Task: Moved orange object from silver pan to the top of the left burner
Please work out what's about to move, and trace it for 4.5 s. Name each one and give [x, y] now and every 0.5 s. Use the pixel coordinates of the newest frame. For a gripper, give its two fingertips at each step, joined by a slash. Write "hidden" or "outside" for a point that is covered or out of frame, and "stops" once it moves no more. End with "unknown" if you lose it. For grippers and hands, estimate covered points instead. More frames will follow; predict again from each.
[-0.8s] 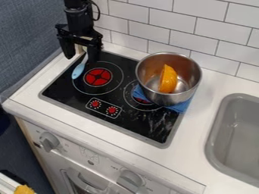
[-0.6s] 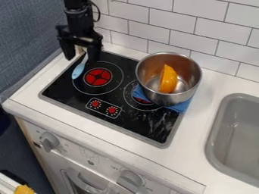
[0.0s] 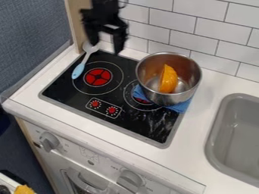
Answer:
orange fruit half: [168, 80] [168, 80] [168, 80] [168, 80] [168, 72] [160, 34] [139, 34] [119, 48] [113, 57] [116, 59]
black robot gripper: [94, 45]/[117, 53] [136, 43]/[162, 54] [150, 60]/[176, 72] [155, 77]/[180, 89] [158, 73]/[179, 83] [151, 36]/[169, 43] [131, 36]/[148, 43] [112, 50]/[128, 56] [106, 59]/[122, 66] [105, 62]/[125, 68]

